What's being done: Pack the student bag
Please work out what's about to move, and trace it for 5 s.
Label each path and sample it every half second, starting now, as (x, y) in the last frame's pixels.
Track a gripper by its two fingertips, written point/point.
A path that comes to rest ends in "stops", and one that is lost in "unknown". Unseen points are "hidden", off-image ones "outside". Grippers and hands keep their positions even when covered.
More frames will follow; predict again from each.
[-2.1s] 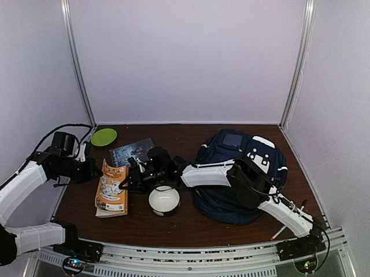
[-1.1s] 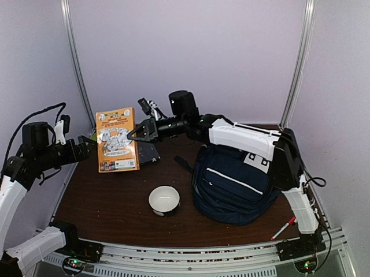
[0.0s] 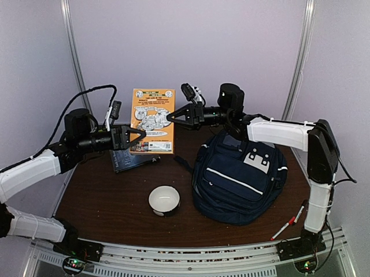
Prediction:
orange paperback book: (153, 121) (156, 116) (156, 127) (157, 138) (156, 140) (158, 143) (178, 164) (214, 180) (231, 170) (232, 164) (232, 165)
robot's left gripper: (139, 135)/(145, 134) (146, 130)/(147, 130) (148, 137)/(149, 136) (146, 148)/(147, 148) (145, 150)/(147, 149) (145, 152)/(146, 152) (160, 171)/(161, 170) (200, 191)/(201, 190) (225, 166)/(227, 164) (219, 167)/(224, 162) (200, 159)/(205, 157)
robot's right gripper: (168, 117)/(168, 120) (173, 114)/(172, 116) (193, 115)/(195, 116) (231, 201)/(231, 192) (233, 211)/(232, 201) (229, 211)/(229, 201) (244, 162)/(244, 160) (247, 136)/(248, 134) (248, 147)/(249, 145) (248, 150)/(249, 148) (251, 146)/(251, 144)

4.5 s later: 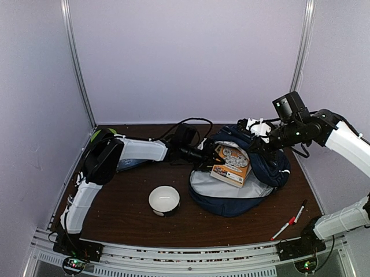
robot's left gripper: (219, 167)/(224, 162) (200, 159)/(205, 157) (208, 192)/(208, 192) (217, 178)/(217, 178) (209, 177)/(209, 177) (169, 173)/(175, 180) (127, 150)/(146, 159) (120, 131)/(138, 132) (124, 138)/(141, 137) (128, 145)/(143, 142) (125, 154)/(140, 151)
robot's right gripper: (248, 150)/(249, 148) (251, 146)/(251, 144) (249, 145)/(250, 143) (248, 150)/(249, 148) (247, 157)/(248, 155) (232, 195)/(232, 193) (226, 207)/(225, 193) (221, 203)/(220, 187) (220, 203)/(219, 186) (219, 206)/(218, 190) (219, 206)/(217, 189)

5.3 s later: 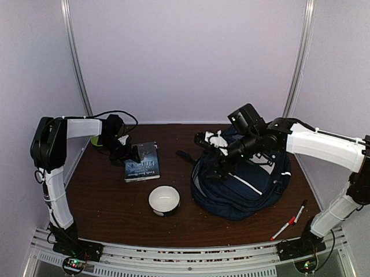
dark blue Wuthering Heights book: (142, 162) (145, 162) (145, 162) (146, 162) (146, 160) (148, 160) (150, 162) (148, 155) (148, 145) (150, 141) (149, 136)
robot's left gripper: (126, 166)/(140, 162) (126, 167)/(137, 163) (125, 166)/(135, 160) (129, 167)/(138, 160) (130, 165)/(138, 158) (135, 166)/(141, 161) (134, 170)/(142, 164) (131, 165)/(141, 156) (124, 149)/(132, 140) (130, 150)/(136, 142) (123, 148)/(131, 141)
robot's right gripper: (202, 178)/(205, 163) (165, 162)/(174, 159) (158, 166)/(167, 168) (159, 166)/(169, 169) (154, 168)/(162, 172) (147, 166)/(152, 174) (151, 171)/(154, 174) (150, 164)/(153, 168) (152, 148)/(155, 151) (155, 157)/(158, 159) (156, 151)/(158, 153)

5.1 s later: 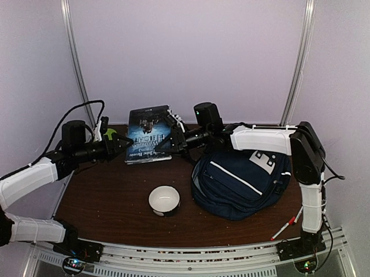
dark blue Wuthering Heights book: (149, 134) (148, 131) (151, 128) (157, 138) (159, 141) (160, 144) (159, 146) (161, 151) (179, 175) (204, 179) (225, 163)
robot's left gripper: (125, 148)/(133, 142) (136, 146)/(139, 142) (140, 144)/(140, 142) (143, 152)/(143, 150) (146, 150)/(147, 148) (144, 154)/(145, 151) (143, 156)/(145, 154) (143, 156)/(144, 154) (163, 183)/(165, 181) (190, 180)/(191, 178) (211, 167)/(212, 163)
robot's right gripper: (156, 149)/(158, 152) (155, 145)/(156, 148) (160, 145)/(161, 147) (208, 136)/(211, 133) (227, 197)/(228, 187) (224, 205)/(225, 194) (225, 203)/(226, 193) (228, 193)/(228, 191) (247, 137)/(248, 135) (246, 132)/(247, 130) (244, 134)/(245, 132)

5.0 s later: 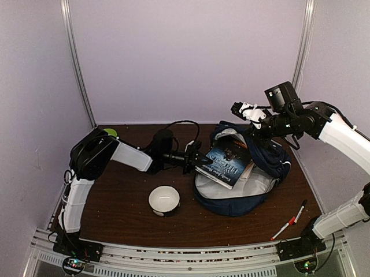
navy blue backpack: (242, 169) (241, 171) (241, 171) (240, 170) (240, 170) (239, 169) (234, 165) (226, 160) stops
robot's left gripper: (211, 167)/(212, 163) (221, 160)/(222, 158) (212, 163)/(218, 156) (187, 176)/(196, 170) (171, 165)/(181, 164) (180, 172)/(189, 172) (182, 185)/(191, 186) (171, 173)/(180, 177) (177, 159)/(182, 164) (209, 155)/(214, 169) (235, 179)/(235, 195)
robot's right gripper: (244, 134)/(245, 132) (240, 144)/(241, 142) (244, 160)/(245, 158) (259, 166)/(263, 155) (286, 170)/(292, 164) (287, 181)/(293, 177) (263, 153)/(269, 148) (252, 139)/(259, 136) (261, 145)/(268, 141) (274, 161)/(281, 158) (272, 162)/(279, 159)

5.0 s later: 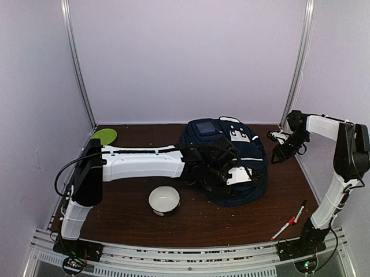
navy blue backpack: (226, 160) (226, 160) (222, 160) (218, 158) (217, 158) (218, 158) (220, 159) (221, 160) (218, 164) (219, 157) (215, 160)
robot's left gripper: (235, 179)/(235, 195) (231, 183)/(231, 183) (201, 152)/(201, 152) (198, 152)/(198, 152) (198, 151)/(198, 151) (199, 151)/(199, 151) (200, 163)/(200, 163) (194, 167)/(199, 175) (190, 164)/(202, 179) (195, 170)/(202, 177) (197, 168)/(207, 172)
robot's right gripper: (272, 162)/(279, 159) (272, 165)/(278, 161) (270, 167)/(275, 162) (259, 163)/(264, 158) (256, 165)/(260, 160) (260, 167)/(260, 167) (262, 178)/(262, 177) (258, 182)/(258, 182) (241, 195)/(242, 194) (243, 170)/(243, 169) (231, 191)/(232, 191)

